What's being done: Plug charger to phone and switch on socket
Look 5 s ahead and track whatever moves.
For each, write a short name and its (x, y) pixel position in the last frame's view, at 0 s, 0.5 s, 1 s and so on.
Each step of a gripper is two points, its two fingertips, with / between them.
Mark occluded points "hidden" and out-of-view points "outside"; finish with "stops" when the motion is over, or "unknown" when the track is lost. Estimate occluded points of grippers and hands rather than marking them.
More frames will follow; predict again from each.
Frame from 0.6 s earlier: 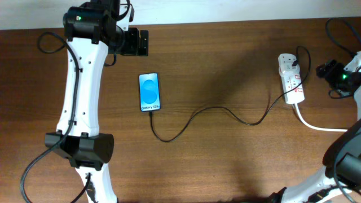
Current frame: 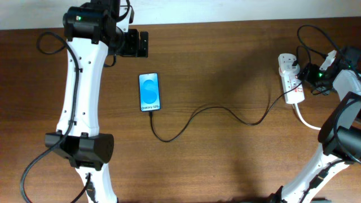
robot's right gripper: (298, 74)/(315, 83) (298, 76)/(314, 85) (297, 76)/(314, 85) (296, 77)/(313, 87) (341, 55)/outside (292, 38)/(323, 43) (289, 70)/(323, 76) (283, 54)/(320, 53) (263, 88)/(298, 80) (257, 112)/(290, 107) (252, 120)/(282, 115)

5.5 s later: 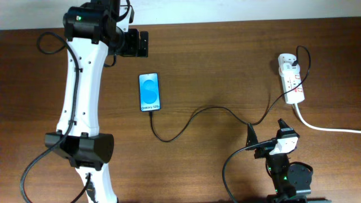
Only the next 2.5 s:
robot's left gripper: (116, 50)/(146, 50) (111, 52)/(142, 52) (91, 79)/(124, 82) (97, 112)/(130, 119) (95, 123)/(126, 128) (96, 126)/(127, 131)

